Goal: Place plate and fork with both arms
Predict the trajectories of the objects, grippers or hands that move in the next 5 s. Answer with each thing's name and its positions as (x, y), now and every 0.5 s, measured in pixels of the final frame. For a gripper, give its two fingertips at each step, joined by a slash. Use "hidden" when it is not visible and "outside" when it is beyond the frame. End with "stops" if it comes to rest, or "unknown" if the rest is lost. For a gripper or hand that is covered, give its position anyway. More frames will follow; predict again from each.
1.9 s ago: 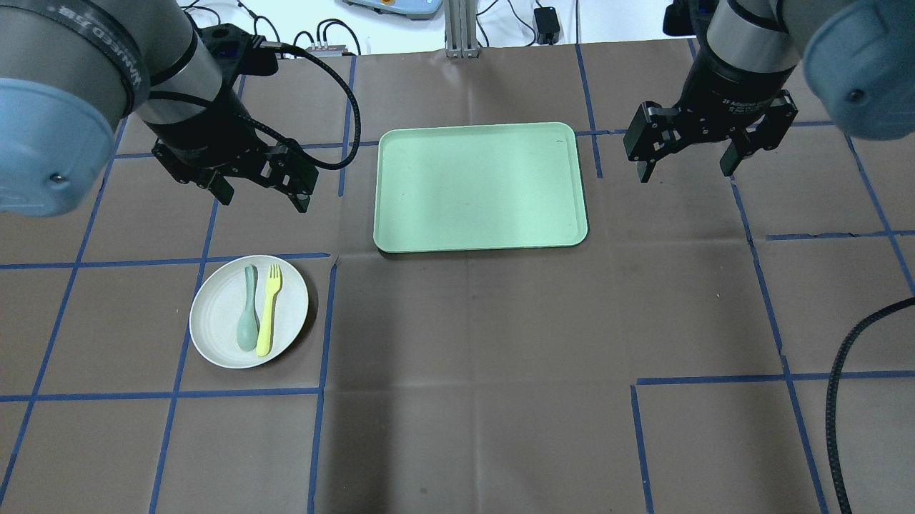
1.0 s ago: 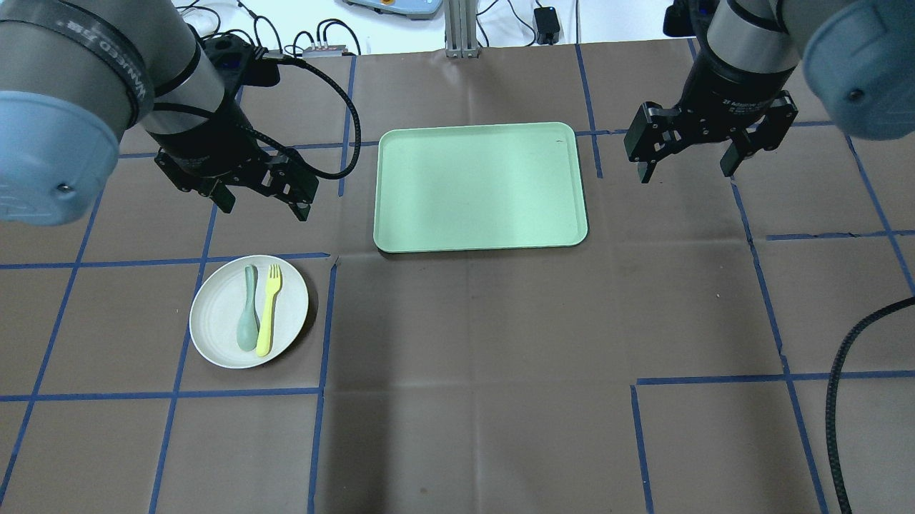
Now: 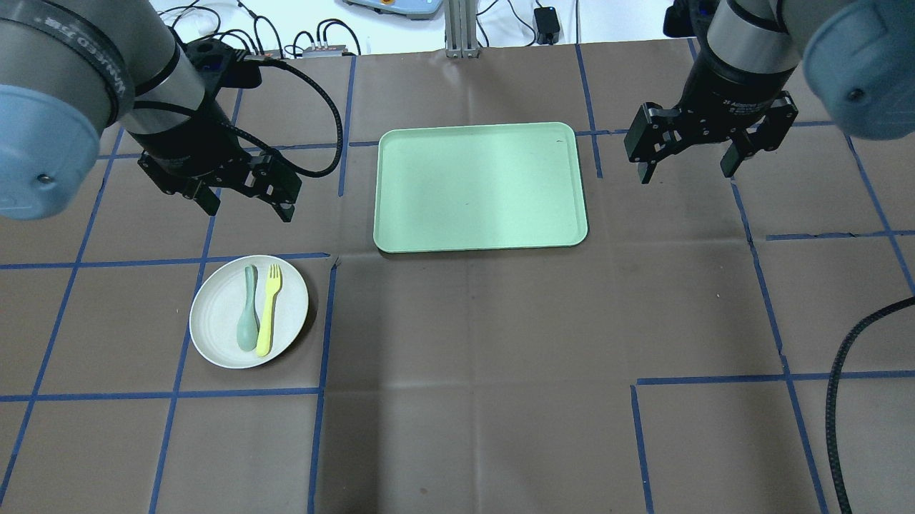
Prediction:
robot's left gripper: (214, 208)/(281, 215) (182, 226)/(242, 232) (163, 260)/(217, 264) (162, 279)/(209, 282) (170, 291)/(210, 291) (180, 300)/(213, 299) (191, 303)/(210, 302) (193, 304)/(209, 303) (198, 304)/(203, 304) stops

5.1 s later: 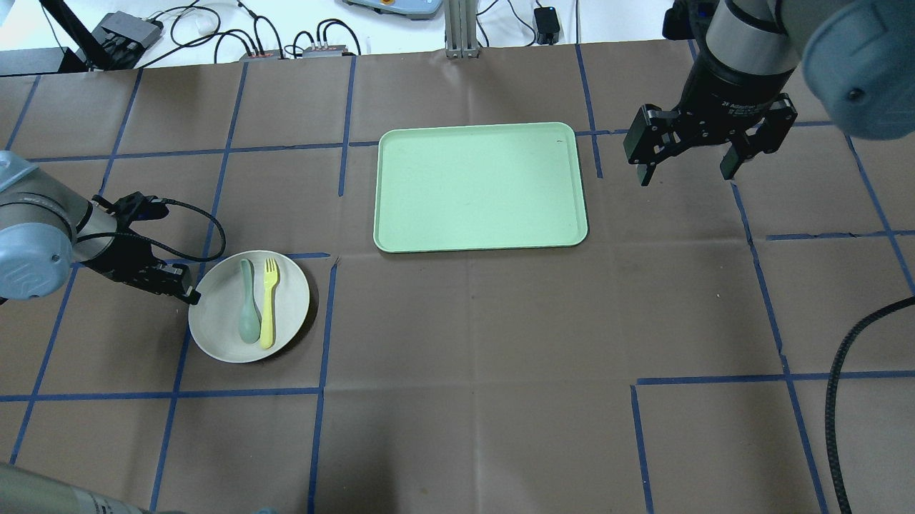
white round plate: (249, 306) (255, 288) (319, 238) (388, 194) (438, 172) (457, 166) stops
yellow plastic fork: (269, 303) (275, 285) (336, 235) (406, 191) (454, 172) (473, 166) stops
pale green spoon: (249, 303) (255, 285) (316, 236) (386, 194) (434, 174) (455, 167) stops
robot's left gripper: (195, 299)/(196, 299) (203, 278)/(204, 278) (253, 238)/(255, 238) (325, 194)/(326, 194) (379, 170)/(380, 170) (402, 164)/(404, 164) (401, 168)/(413, 165) (366, 157)/(411, 147) (289, 154)/(350, 148) (227, 168)/(296, 168) (205, 195)/(276, 194)
robot's right gripper: (646, 178)/(722, 173) (646, 178)/(722, 173) (646, 179)/(722, 173) (646, 179)/(722, 174) (646, 180)/(722, 174) (646, 180)/(722, 175) (646, 180)/(722, 175) (646, 179)/(721, 173) (643, 167)/(719, 162) (591, 140)/(661, 140) (502, 129)/(563, 127)

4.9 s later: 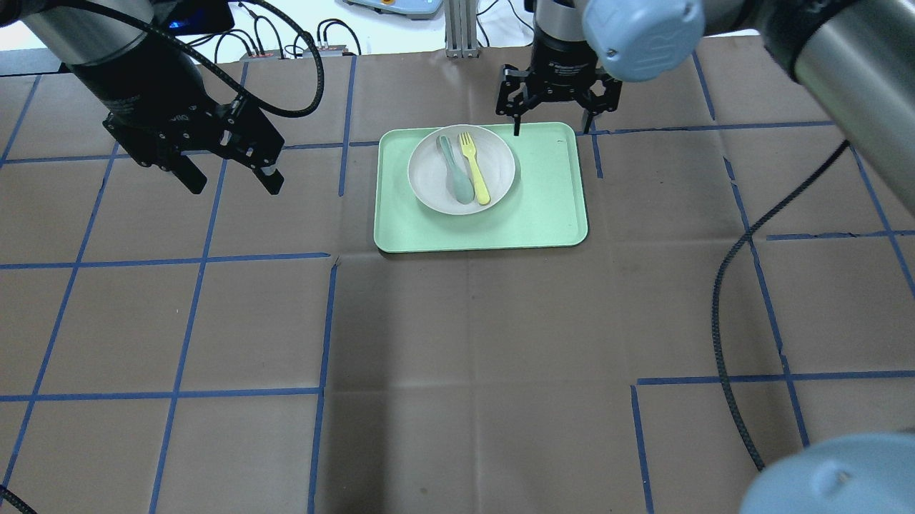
robot's left gripper: (205, 187)/(275, 187) (207, 217)/(279, 217) (205, 231)/(282, 233) (222, 216)/(293, 220) (217, 203)/(289, 206) (208, 191)/(283, 194) stops
robot's right gripper: (525, 130)/(587, 128) (471, 131)/(524, 130) (469, 145)/(510, 144) (474, 161)/(501, 160) (470, 171)/(496, 170) (471, 170)/(497, 169) (472, 176)/(497, 176) (472, 176)/(495, 176) (477, 176)/(487, 176) (477, 173)/(486, 173) (474, 161)/(484, 161)

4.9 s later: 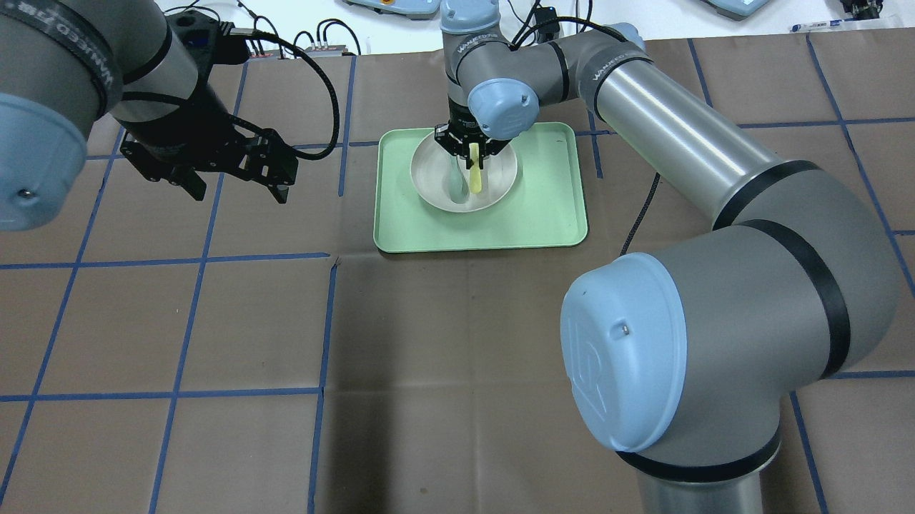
yellow plastic fork: (475, 157) (503, 150) (534, 147) (555, 159) (554, 172) stops
robot's left gripper: (206, 194)/(281, 196) (205, 194)/(281, 196) (205, 195)/(280, 196) (209, 205)/(284, 207) (214, 232)/(287, 234) (212, 240)/(285, 242) (196, 224)/(270, 223) (194, 202)/(268, 201) (206, 195)/(278, 194) (224, 192)/(295, 195) (227, 199)/(298, 201)
robot's right gripper: (474, 164)/(484, 164) (490, 156)/(500, 156) (531, 152)/(541, 152) (554, 166)/(564, 166) (552, 179)/(562, 179) (546, 169)/(575, 169) (554, 143)/(607, 141) (614, 126)/(678, 120) (643, 165)/(716, 161) (654, 182)/(731, 179) (653, 180)/(730, 177)

